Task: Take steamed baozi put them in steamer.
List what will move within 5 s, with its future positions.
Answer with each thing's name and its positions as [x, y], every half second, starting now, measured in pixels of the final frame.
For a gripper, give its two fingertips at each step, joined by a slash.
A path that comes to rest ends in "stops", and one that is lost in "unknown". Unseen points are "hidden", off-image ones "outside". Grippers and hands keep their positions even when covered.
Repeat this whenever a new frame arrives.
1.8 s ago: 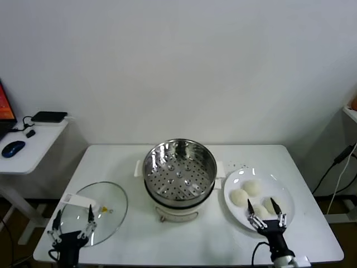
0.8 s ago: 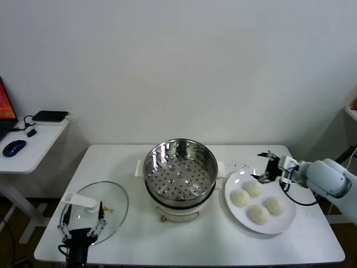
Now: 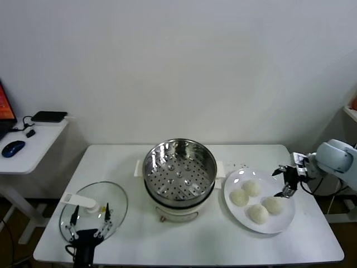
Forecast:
white baozi: [252, 188] [252, 188] [252, 188] [252, 188] [249, 175] [225, 159] [195, 143] [187, 151] [179, 158] stops
robot's left gripper: [77, 203]/[106, 201] [77, 205]/[106, 203] [75, 207]/[104, 205] [73, 207]/[102, 205] [70, 207]/[100, 205] [70, 207]/[100, 204] [68, 207]/[97, 204] [67, 208]/[96, 205] [66, 208]/[95, 204] [63, 210]/[93, 206] [66, 209]/[96, 205]
robot's right gripper: [271, 174]/[273, 194] [261, 171]/[264, 190] [254, 176]/[257, 194] [254, 179]/[257, 191] [249, 165]/[253, 178] [223, 128]/[232, 141] [186, 136]/[200, 144] [175, 152]/[189, 157] [169, 148]/[188, 155] [174, 134]/[194, 145] [218, 139]/[234, 157]

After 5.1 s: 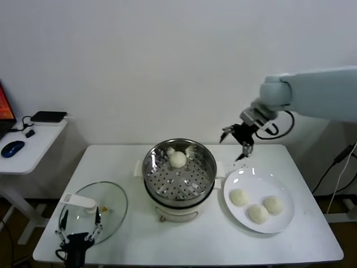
white baozi: [239, 197] [239, 197] [239, 197] [239, 197] [238, 197] [239, 175] [209, 152] [176, 159] [164, 169] [162, 172] [162, 172]
robot's right gripper: [229, 143]/[242, 162] [251, 174]/[257, 194] [246, 186]/[250, 206] [241, 186]/[245, 205] [241, 188]/[243, 202] [240, 164]/[244, 179] [212, 139]/[214, 154] [172, 151]/[174, 166] [165, 161]/[166, 175] [165, 154]/[168, 173] [214, 138]/[221, 157]

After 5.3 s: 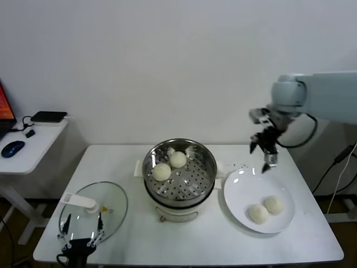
white baozi: [258, 214] [258, 214] [258, 214] [258, 214] [257, 214] [248, 189] [230, 165] [192, 168] [182, 184] [176, 187] [176, 188]
robot's right gripper: [255, 153]/[265, 173] [268, 188]/[278, 209] [260, 200]/[269, 222] [259, 202]/[266, 224] [257, 205]/[263, 222] [254, 191]/[261, 208] [226, 151]/[239, 167] [184, 164]/[202, 173] [175, 179]/[193, 184] [168, 181]/[187, 187] [190, 158]/[210, 168]

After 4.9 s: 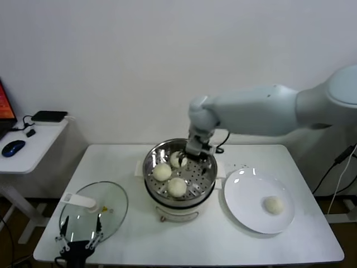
white baozi: [273, 205] [273, 205] [273, 205] [273, 205] [273, 205] [273, 205] [270, 194] [251, 180] [224, 169] [202, 161] [200, 166]
robot's left gripper: [67, 214]/[97, 212] [70, 214]/[100, 212] [71, 216]/[100, 215] [72, 218]/[101, 217] [72, 219]/[101, 218] [73, 219]/[101, 217] [71, 218]/[100, 217] [74, 215]/[103, 215] [73, 212]/[102, 212] stops
robot's right gripper: [180, 166]/[201, 175] [241, 149]/[258, 165] [270, 171]/[283, 190] [275, 184]/[284, 204] [275, 192]/[284, 213] [272, 194]/[281, 212] [271, 192]/[277, 206] [258, 159]/[265, 172] [219, 139]/[224, 153] [203, 153]/[206, 166] [198, 163]/[201, 176]

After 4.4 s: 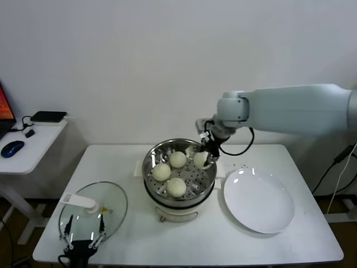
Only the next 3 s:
white baozi: [202, 160] [200, 165] [198, 170] [197, 173] stops
robot's left gripper: [72, 213]/[101, 212] [71, 214]/[100, 213] [69, 214]/[99, 213] [70, 214]/[100, 214] [71, 218]/[101, 217] [73, 220]/[102, 219] [75, 220]/[104, 220]
robot's right gripper: [204, 150]/[208, 163] [198, 162]/[202, 174] [201, 151]/[205, 171] [210, 119]/[206, 140] [202, 103]/[188, 124] [230, 128]/[210, 139] [255, 218]/[234, 221]

